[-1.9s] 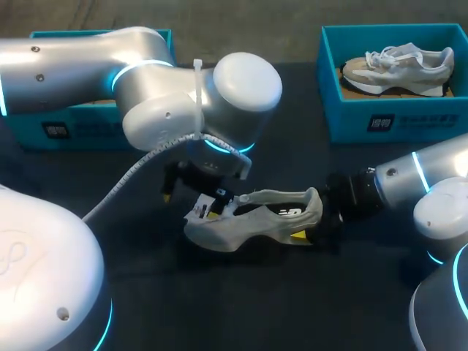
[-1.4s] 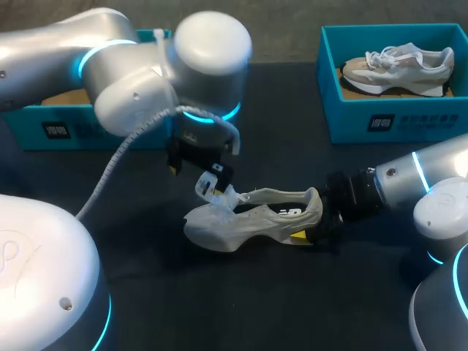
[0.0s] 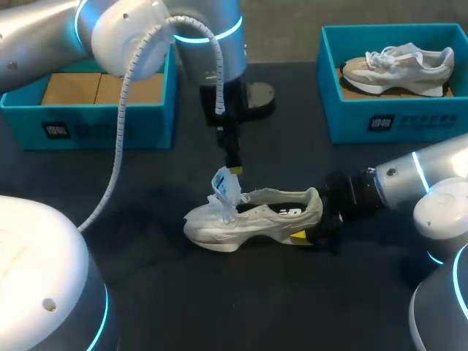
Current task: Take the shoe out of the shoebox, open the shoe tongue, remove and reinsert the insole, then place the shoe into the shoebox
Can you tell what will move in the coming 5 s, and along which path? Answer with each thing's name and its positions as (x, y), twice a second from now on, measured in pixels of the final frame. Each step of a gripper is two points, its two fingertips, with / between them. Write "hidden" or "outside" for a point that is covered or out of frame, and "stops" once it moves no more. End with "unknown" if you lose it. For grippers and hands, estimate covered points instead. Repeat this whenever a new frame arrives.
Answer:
robot's left gripper: (235, 151)/(237, 171) (254, 171)/(254, 171) (265, 185)/(265, 186) (268, 185)/(268, 186) (272, 191)/(272, 191) (274, 203)/(274, 204) (273, 213)/(273, 214) (274, 220)/(274, 221) (272, 218)/(273, 227) (274, 222)/(274, 227) (274, 220)/(274, 220)

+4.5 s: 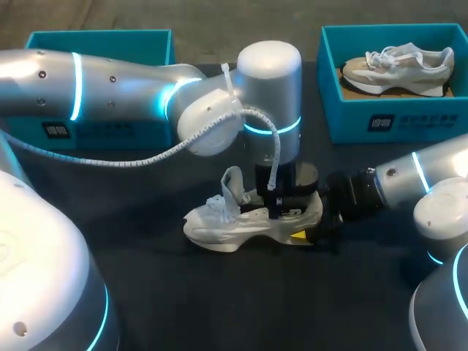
robot's left gripper: (274, 222)/(274, 227) (274, 220)/(274, 220) (267, 209)/(267, 210) (272, 212)/(272, 219) (272, 218)/(271, 229) (273, 217)/(272, 233) (271, 214)/(271, 229) (271, 217)/(271, 220) (268, 212)/(268, 214) (267, 203)/(267, 204) (264, 198)/(264, 199)

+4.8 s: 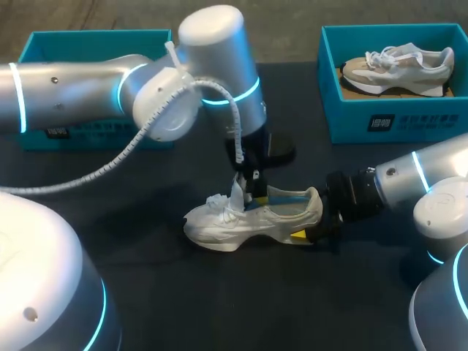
blue and black insole: (260, 208) (262, 205) (265, 205) (268, 205) (269, 205) (269, 205) (269, 205) (269, 205) (270, 204) (273, 201) (284, 190)
robot's left gripper: (264, 200)/(264, 201) (268, 195)/(267, 196) (280, 198)/(280, 199) (287, 193)/(286, 202) (290, 187)/(287, 202) (290, 191)/(288, 208) (294, 191)/(292, 208) (294, 191)/(292, 208) (292, 194)/(291, 205) (296, 194)/(296, 197) (308, 181)/(308, 183)

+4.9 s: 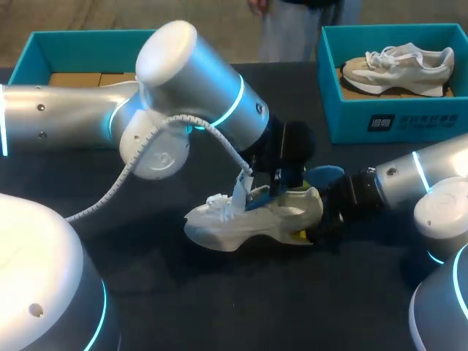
blue and black insole: (282, 194) (294, 177) (302, 148) (303, 129) (301, 118) (295, 110) (291, 109) (290, 116) (290, 122) (289, 133) (287, 143)
robot's left gripper: (306, 183)/(306, 185) (317, 165)/(317, 166) (322, 137)/(321, 139) (320, 113)/(319, 115) (313, 114)/(312, 116) (313, 90)/(312, 91) (306, 71)/(305, 71) (294, 72)/(293, 72) (291, 62)/(290, 61) (296, 86)/(295, 86) (292, 98)/(291, 98)

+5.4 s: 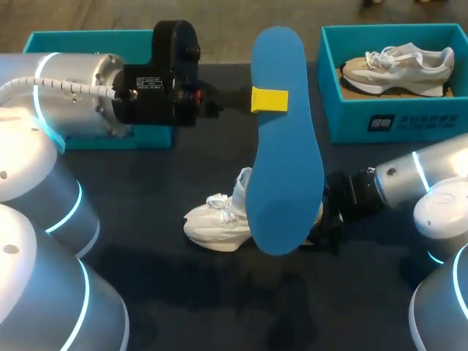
robot's right gripper: (293, 236)/(290, 208) (293, 236)/(290, 208) (294, 238)/(291, 206) (303, 230)/(300, 199) (302, 219)/(304, 188) (302, 221)/(303, 189) (304, 219)/(304, 187) (303, 212)/(303, 179) (302, 213)/(302, 180) (302, 208)/(303, 176) (300, 208)/(299, 176)

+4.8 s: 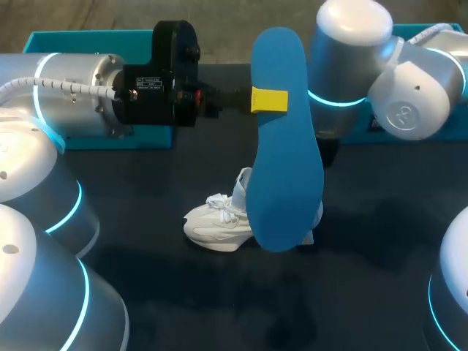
white sneaker: (253, 216) (253, 216) (253, 216) (253, 216) (253, 216) (253, 215) (253, 209) (252, 203) (252, 196) (255, 188) (265, 186)
robot's right gripper: (302, 210)/(301, 177) (298, 208)/(298, 176) (290, 205)/(289, 173) (281, 208)/(281, 178) (280, 208)/(281, 185) (277, 208)/(277, 198) (278, 203)/(279, 202) (279, 200)/(280, 199) (281, 203)/(281, 203) (279, 201)/(280, 200) (285, 204)/(286, 204)

